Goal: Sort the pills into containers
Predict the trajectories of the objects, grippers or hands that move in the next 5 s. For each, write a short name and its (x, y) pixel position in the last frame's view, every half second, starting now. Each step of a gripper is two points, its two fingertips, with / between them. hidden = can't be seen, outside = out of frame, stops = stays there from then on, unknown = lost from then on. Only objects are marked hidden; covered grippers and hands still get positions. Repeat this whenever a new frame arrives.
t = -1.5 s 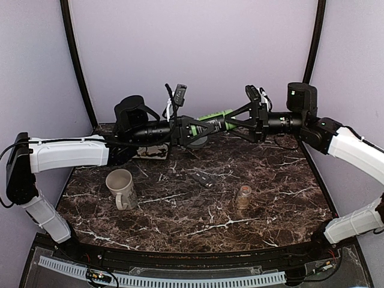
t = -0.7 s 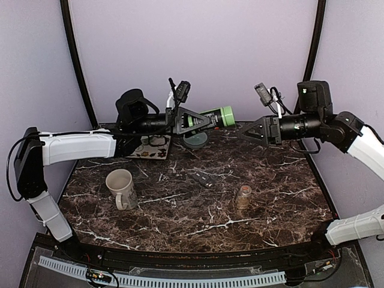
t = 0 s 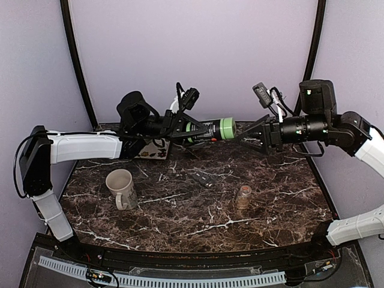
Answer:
green pill bottle with black label: (211, 130) (210, 129) (209, 129) (209, 128) (207, 122) (206, 117) (208, 119) (215, 125) stops
robot's left gripper: (212, 137)/(206, 131) (214, 139)/(208, 133) (214, 140)/(209, 134) (211, 133)/(206, 130) (206, 120)/(205, 124) (204, 119)/(204, 122) (208, 123)/(206, 120) (216, 131)/(212, 124) stops
robot's right gripper: (236, 140)/(242, 132) (228, 137)/(235, 128) (227, 135)/(232, 129) (222, 127)/(227, 128) (221, 115)/(222, 126) (220, 109)/(222, 124) (230, 105)/(235, 113) (237, 124)/(245, 120) (235, 129)/(242, 121) (229, 132)/(236, 123) (227, 128)/(232, 123)

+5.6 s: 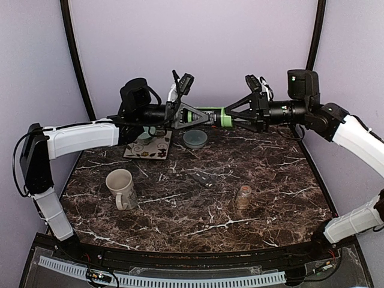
green pill bottle with black label: (209, 117) (207, 115) (207, 114) (215, 121) (218, 124) (218, 125) (216, 122) (214, 118) (212, 124) (210, 129) (219, 135)
robot's left gripper: (211, 120)/(208, 118) (205, 115)/(206, 120) (207, 119)/(206, 118) (216, 127)/(212, 121) (219, 130)/(214, 123) (221, 133)/(216, 126) (219, 127)/(215, 123) (210, 114)/(213, 120) (207, 118)/(211, 127) (200, 116)/(208, 131) (189, 99)/(204, 118)
robot's right gripper: (225, 113)/(228, 121) (223, 108)/(223, 119) (229, 102)/(234, 113) (237, 112)/(245, 113) (234, 127)/(242, 121) (232, 129)/(238, 124) (231, 122)/(235, 125) (228, 109)/(228, 119) (225, 112)/(226, 123) (223, 116)/(224, 127) (226, 117)/(231, 127)

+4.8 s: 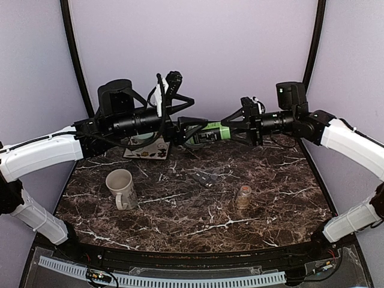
green pill bottle with black label: (209, 133) (242, 139) (262, 151) (270, 165) stops
robot's left gripper: (193, 102)/(206, 122) (184, 104)/(201, 119) (184, 113)/(201, 125) (183, 125)/(199, 137) (183, 126)/(199, 139) (183, 127)/(199, 139) (183, 127)/(199, 139) (185, 144)/(200, 151) (197, 163)/(201, 164) (198, 170)/(199, 170) (200, 176)/(201, 176)
robot's right gripper: (222, 124)/(226, 135) (244, 120)/(254, 124) (265, 144)/(276, 142) (268, 158)/(279, 155) (267, 161)/(278, 159) (266, 161)/(278, 158) (266, 160)/(281, 157) (261, 138)/(277, 135) (244, 143)/(247, 143) (230, 159)/(232, 159) (222, 166)/(225, 166)

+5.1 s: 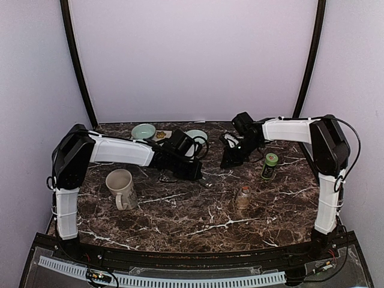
robot's right gripper: (221, 167)/(224, 167) (219, 171)/(221, 171) (218, 172)/(220, 172) (219, 173)/(221, 173) (219, 173)/(222, 173) (220, 174)/(222, 173) (221, 176)/(223, 176) (214, 177)/(218, 178) (212, 179)/(218, 179) (210, 184)/(216, 185) (206, 185)/(212, 186)

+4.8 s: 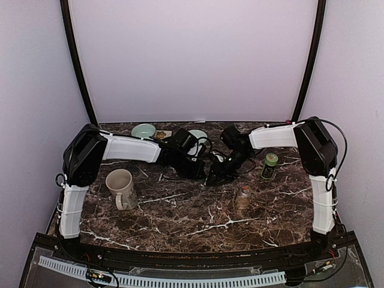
robot's left gripper: (204, 178)/(205, 178) (202, 176)/(204, 177) (194, 172)/(203, 173) (194, 178)/(200, 178) (197, 183)/(202, 183) (198, 184)/(202, 184) (200, 184)/(202, 184) (202, 185)/(204, 185) (204, 185)/(206, 185) stops

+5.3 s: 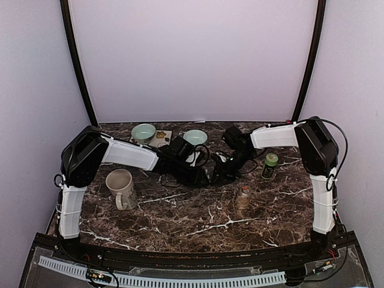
clear plastic pill organizer: (209, 176) (205, 176) (205, 174) (204, 163) (203, 154) (202, 149) (202, 144) (202, 143) (201, 138) stops
robot's left gripper: (202, 185)/(209, 185) (194, 183)/(204, 182) (191, 180)/(200, 176) (195, 178)/(201, 172) (199, 168)/(203, 160) (201, 161)/(203, 155) (200, 153)/(200, 149) (200, 151)/(201, 148) (199, 146)/(200, 142) stops
robot's right gripper: (212, 185)/(216, 186) (210, 183)/(214, 183) (211, 182)/(215, 183) (209, 171)/(212, 172) (206, 163)/(209, 165) (204, 159)/(206, 162) (202, 152)/(204, 156) (200, 145)/(203, 153) (203, 139)/(206, 147) stops

